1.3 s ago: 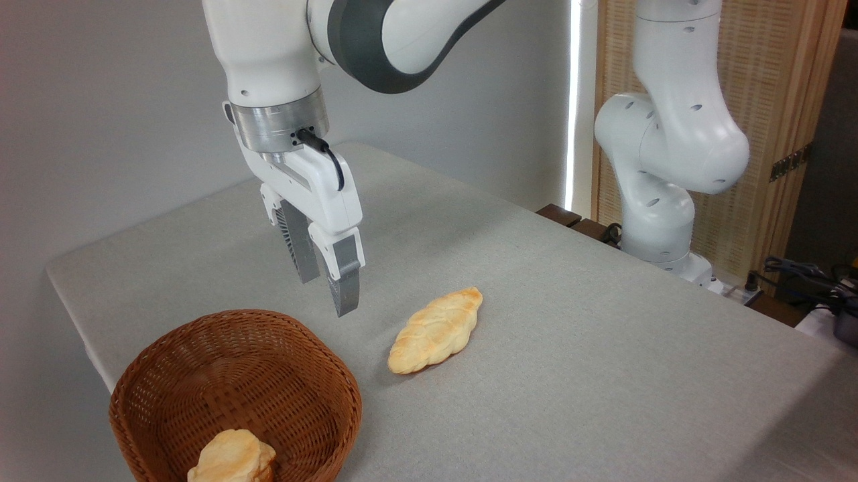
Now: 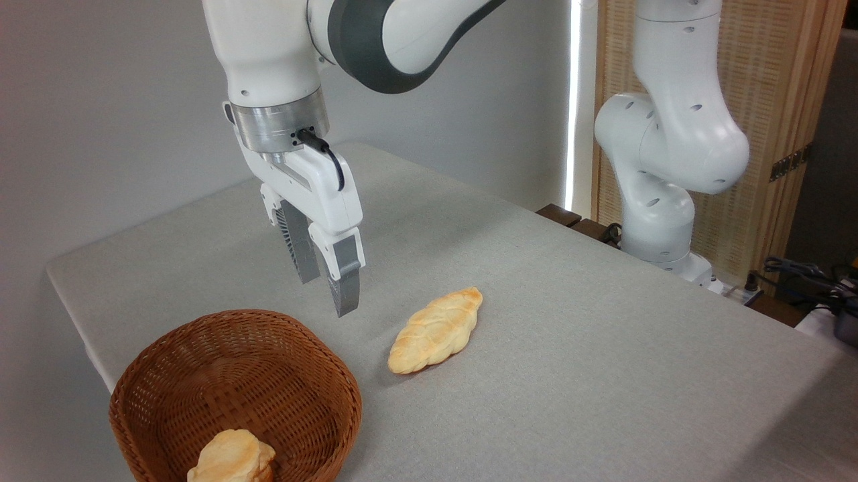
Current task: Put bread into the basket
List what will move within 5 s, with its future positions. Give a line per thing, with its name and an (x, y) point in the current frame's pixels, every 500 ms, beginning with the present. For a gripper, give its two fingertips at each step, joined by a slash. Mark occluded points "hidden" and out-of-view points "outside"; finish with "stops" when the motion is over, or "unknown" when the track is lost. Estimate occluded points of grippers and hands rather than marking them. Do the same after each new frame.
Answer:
white robot gripper with grey fingers: (310, 280)/(347, 313) (310, 280)/(347, 313) (310, 280)/(347, 313) (310, 280)/(347, 313) (310, 280)/(348, 314) (311, 281)/(348, 314) (311, 281)/(349, 315) (324, 284)/(363, 316) (336, 287)/(378, 317) (349, 291)/(393, 319) (391, 304)/(444, 328)

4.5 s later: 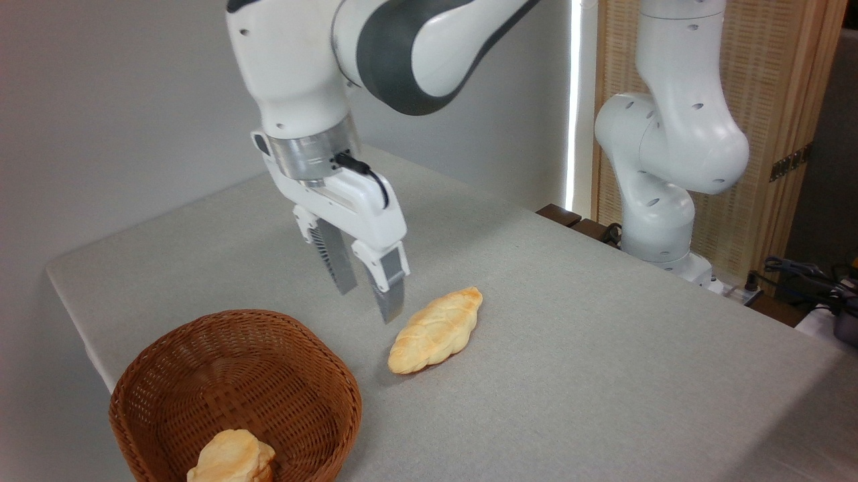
long golden croissant bread: (436, 331) (436, 331) (436, 331) (436, 331) (435, 331) (432, 331) (379, 302) (300, 287) (218, 312) (213, 367) (225, 398)
white robot gripper with grey fingers: (349, 291)/(393, 319) (391, 304)/(444, 328) (397, 311)/(448, 336) (398, 325)/(448, 351) (399, 331)/(447, 357) (401, 330)/(436, 352) (350, 294)/(379, 317) (273, 270)/(298, 298) (192, 287)/(214, 321) (178, 308)/(208, 346) (183, 301)/(222, 342)

